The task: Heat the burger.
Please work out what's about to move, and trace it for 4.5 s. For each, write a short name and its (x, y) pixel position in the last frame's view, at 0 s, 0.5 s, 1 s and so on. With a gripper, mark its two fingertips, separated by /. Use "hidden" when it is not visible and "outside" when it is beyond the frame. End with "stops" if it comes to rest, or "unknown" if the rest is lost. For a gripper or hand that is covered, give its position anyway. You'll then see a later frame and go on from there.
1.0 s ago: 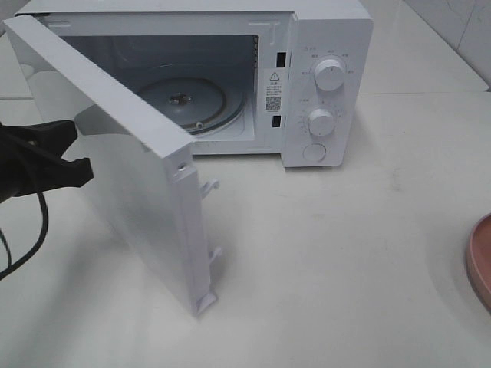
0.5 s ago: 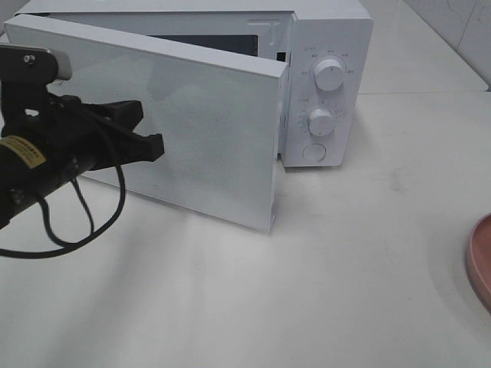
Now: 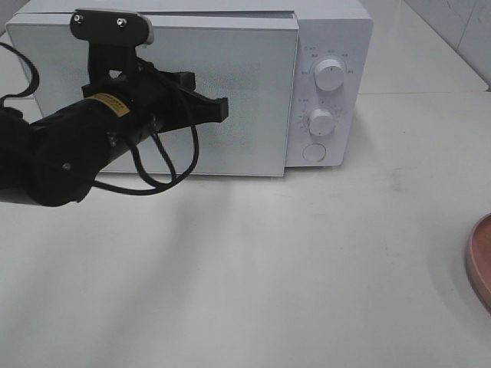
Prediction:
black robot gripper: (226, 109)/(193, 81) (265, 102)/(230, 79) (283, 103)/(247, 81) (284, 128)/(254, 106) (262, 220)/(257, 187) (199, 265)/(201, 217) (133, 239)/(135, 185) outside outside outside

